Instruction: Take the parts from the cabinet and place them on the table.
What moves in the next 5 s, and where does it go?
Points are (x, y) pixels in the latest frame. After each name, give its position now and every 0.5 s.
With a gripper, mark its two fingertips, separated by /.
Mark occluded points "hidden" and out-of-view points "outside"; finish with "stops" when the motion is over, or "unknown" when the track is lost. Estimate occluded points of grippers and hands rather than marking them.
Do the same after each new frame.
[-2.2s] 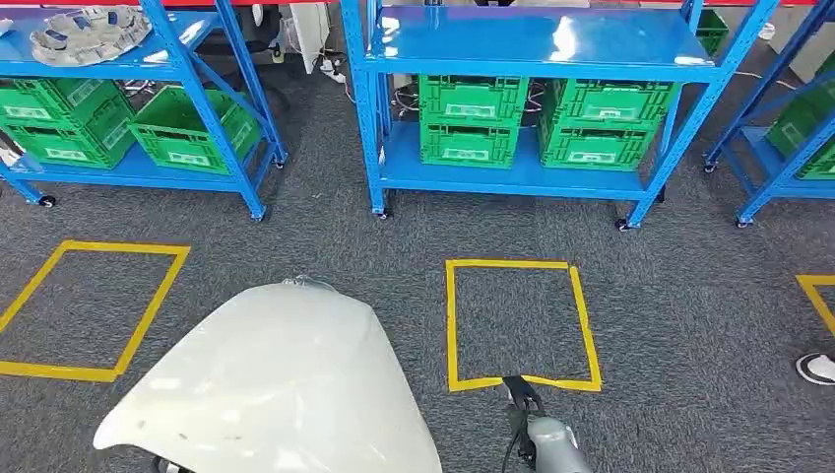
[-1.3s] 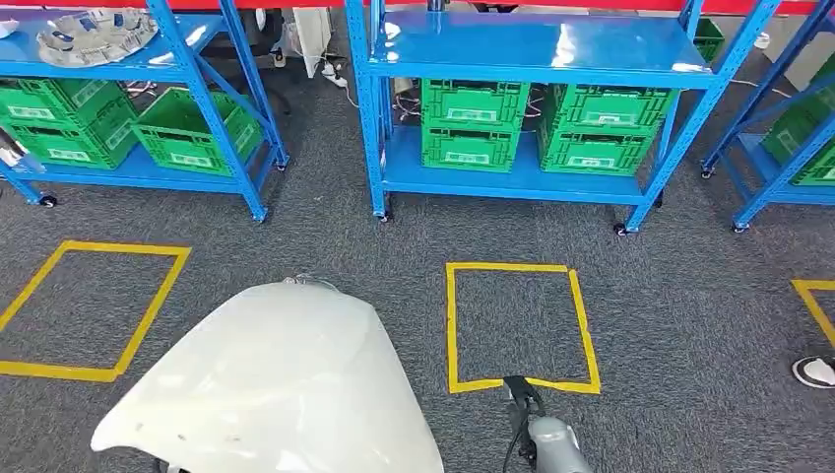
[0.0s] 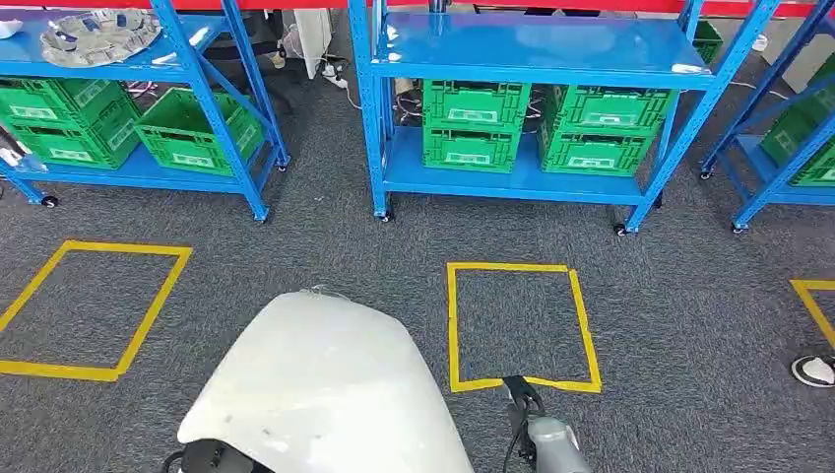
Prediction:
white plastic fairing panel: (331, 402) (342, 399) (345, 396) (348, 396) (350, 398) (350, 397) (343, 395) (340, 393) (337, 390) (332, 390) (328, 394)
left gripper: (271, 366)/(311, 379) (283, 359)/(322, 372) (285, 358)/(324, 371) (287, 357)/(326, 370) (288, 358)/(327, 371) (288, 356)/(327, 369) (282, 354)/(321, 367) (279, 351)/(319, 364) (276, 349)/(315, 362) (271, 349)/(310, 362) (266, 355)/(305, 368)

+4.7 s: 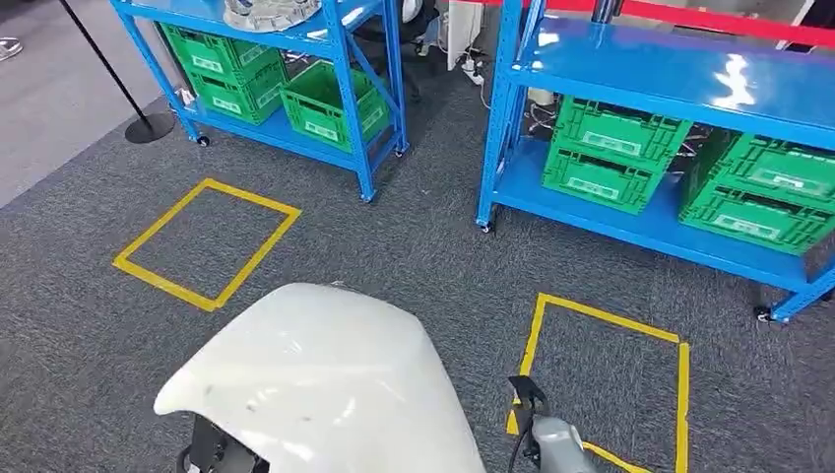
white plastic fairing panel: (331, 391) (326, 396) (320, 400) (321, 399) (331, 396) (336, 397) (335, 396) (332, 394) (338, 389) (320, 388) (315, 390)
left gripper: (270, 350)/(309, 363) (264, 359)/(303, 372) (257, 368)/(296, 381) (258, 368)/(297, 381) (268, 361)/(307, 374) (273, 356)/(313, 370) (273, 355)/(312, 368) (271, 353)/(310, 366) (278, 349)/(317, 362) (265, 349)/(304, 362) (260, 350)/(299, 363)

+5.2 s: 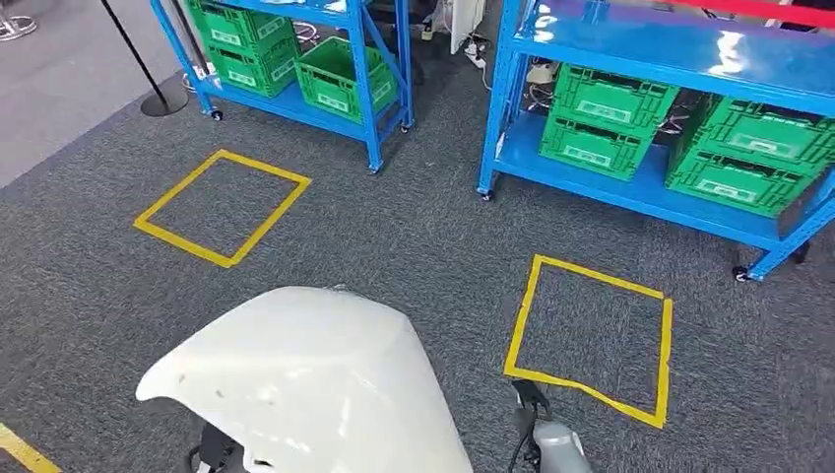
white plastic fairing panel: (321, 391) (325, 393) (327, 396) (334, 395) (343, 398) (351, 401) (348, 405) (338, 405) (344, 400) (355, 396) (344, 396)
left gripper: (265, 350)/(304, 363) (265, 352)/(305, 365) (268, 355)/(307, 368) (273, 356)/(312, 369) (282, 361)/(321, 374) (290, 366)/(329, 380) (287, 370)/(326, 383) (278, 366)/(317, 379) (284, 361)/(324, 374) (294, 355)/(333, 368) (285, 357)/(324, 370)

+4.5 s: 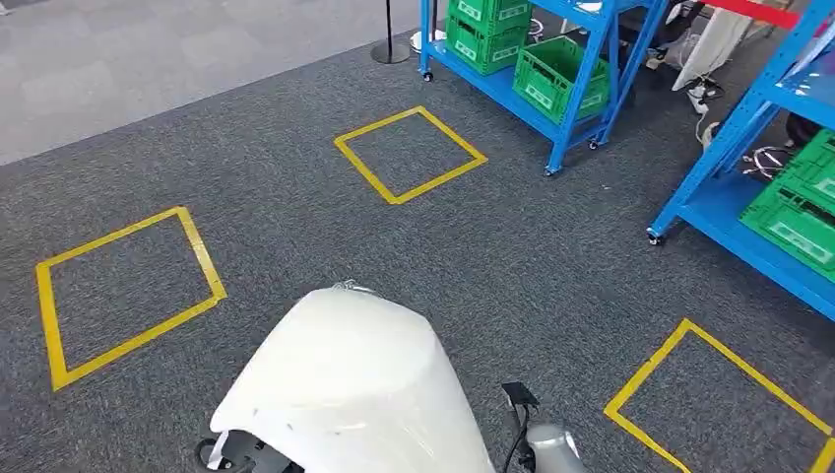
white plastic fairing panel: (355, 396) (344, 396) (336, 396) (327, 396) (324, 397) (325, 392) (324, 382) (327, 380) (333, 379) (337, 373) (340, 366)
left gripper: (294, 355)/(333, 368) (285, 357)/(324, 370) (278, 358)/(317, 371) (271, 359)/(310, 372) (269, 361)/(308, 374) (270, 355)/(309, 368) (267, 343)/(306, 356) (270, 340)/(309, 353) (277, 340)/(316, 353) (277, 334)/(316, 347) (276, 326)/(315, 339)

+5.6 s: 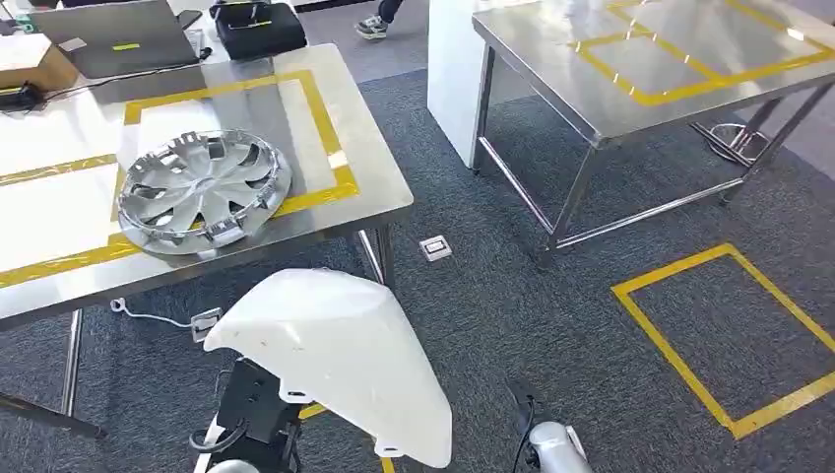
white plastic fairing panel: (344, 357) (351, 350) (351, 349) (360, 348) (359, 345) (367, 335) (378, 337) (377, 334) (362, 337) (360, 342) (359, 349)
left gripper: (274, 318)/(313, 331) (279, 310)/(318, 323) (279, 308)/(318, 321) (287, 306)/(326, 319) (287, 304)/(326, 318) (295, 294)/(334, 308) (307, 297)/(346, 310) (305, 295)/(344, 308) (291, 299)/(330, 312) (287, 303)/(326, 316) (286, 307)/(325, 320)
right gripper: (508, 385)/(524, 382) (514, 384)/(531, 382) (513, 382)/(530, 379) (516, 385)/(533, 383) (520, 384)/(537, 382) (523, 385)/(540, 383) (531, 391)/(548, 388) (531, 393)/(548, 389) (551, 395)/(567, 392) (566, 396)/(582, 393) (565, 397)/(581, 395)

